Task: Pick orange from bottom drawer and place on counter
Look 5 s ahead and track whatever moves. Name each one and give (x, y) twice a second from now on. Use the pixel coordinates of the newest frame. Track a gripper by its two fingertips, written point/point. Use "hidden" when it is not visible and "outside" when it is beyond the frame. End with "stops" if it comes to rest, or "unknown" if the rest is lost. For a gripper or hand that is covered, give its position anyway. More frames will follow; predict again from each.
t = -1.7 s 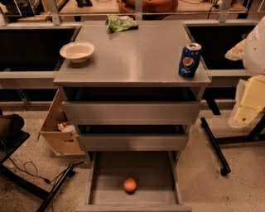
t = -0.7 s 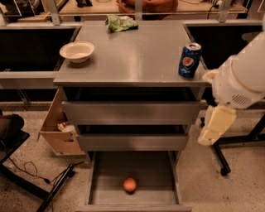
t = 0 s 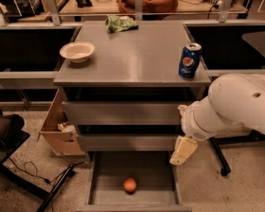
white robot gripper with yellow fingers: (174, 163)/(179, 107) (168, 158)/(176, 104) (162, 152)/(172, 101) (157, 162)/(169, 112) (156, 178)/(169, 131) (153, 181)/(164, 138) (150, 183)/(161, 142) (146, 185)/(155, 146) (141, 189)/(147, 152) (139, 191)/(146, 157) (136, 194)/(143, 161)

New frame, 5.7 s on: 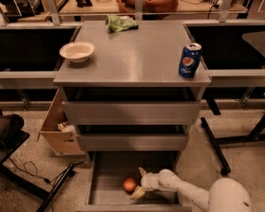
orange: (130, 185) (130, 185) (130, 185) (130, 185) (135, 180) (143, 170) (145, 167) (143, 168) (143, 167) (143, 159) (143, 138)
white robot gripper with yellow fingers: (132, 198)/(140, 168) (125, 193)/(131, 174) (123, 190)/(128, 176) (123, 190)/(127, 177) (128, 185)/(132, 171) (135, 175)/(141, 160) (135, 172)/(142, 156) (133, 175)/(141, 156) (132, 174)/(140, 155) (132, 166)/(141, 147) (131, 147)/(142, 126)

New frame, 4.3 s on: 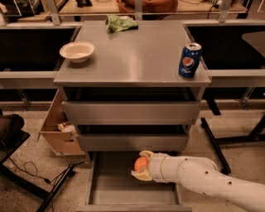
orange: (143, 165) (143, 145) (145, 121) (146, 94) (147, 84) (146, 76) (143, 56) (134, 36) (134, 28) (135, 26) (130, 34)
white robot gripper with yellow fingers: (132, 173)/(140, 154) (131, 153)/(141, 133) (132, 129)/(143, 108) (132, 102)/(145, 81) (131, 91)/(146, 71) (130, 83)/(145, 63) (129, 64)/(143, 44) (120, 42)/(134, 24) (120, 30)/(135, 16) (121, 26)/(136, 16) (116, 33)/(132, 24)

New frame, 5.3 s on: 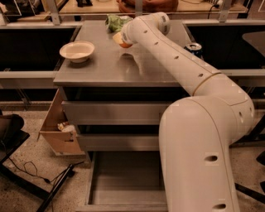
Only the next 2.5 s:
orange: (126, 39) (127, 39) (127, 39) (129, 46) (130, 49) (130, 48)
white robot gripper with yellow fingers: (113, 38)/(129, 29) (114, 38)/(130, 29) (114, 38)/(130, 29) (109, 43)/(136, 27) (106, 45)/(137, 26) (103, 33)/(134, 13)

